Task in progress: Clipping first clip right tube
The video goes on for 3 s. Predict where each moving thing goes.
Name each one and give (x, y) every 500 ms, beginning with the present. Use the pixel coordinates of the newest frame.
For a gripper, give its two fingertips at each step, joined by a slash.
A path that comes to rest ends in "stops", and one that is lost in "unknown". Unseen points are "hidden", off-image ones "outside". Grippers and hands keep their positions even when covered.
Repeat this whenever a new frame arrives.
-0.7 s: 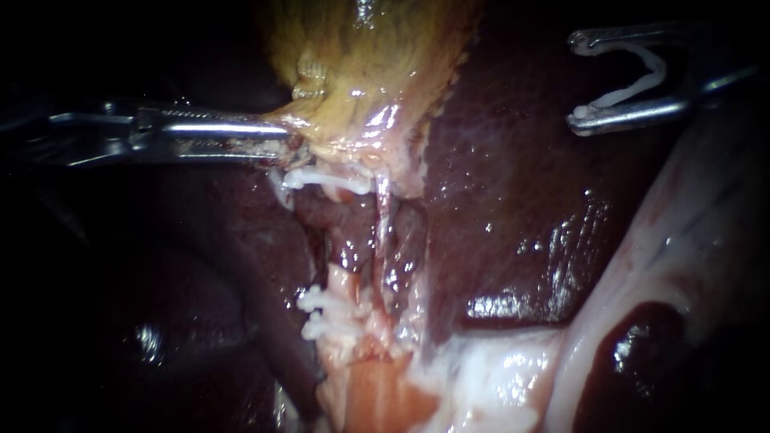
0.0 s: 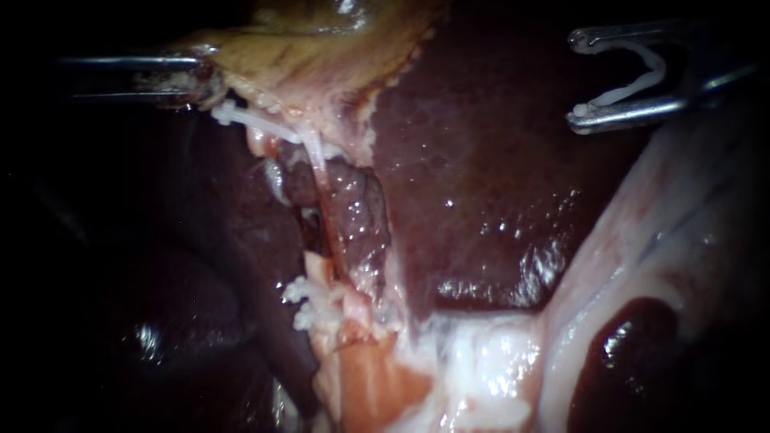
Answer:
white surgical clip: (623, 78) (507, 185) (442, 246) (389, 296) (337, 345) (325, 346) (324, 338)
thin pink tube (cystic artery): (330, 219) (330, 219) (326, 223) (321, 228) (316, 234) (319, 235) (324, 236)
right gripper: (570, 41)/(569, 121) (453, 146)/(453, 234) (388, 210)/(389, 296) (336, 262)/(339, 346) (284, 315)/(289, 397) (274, 333)/(279, 383) (274, 340)/(278, 360)

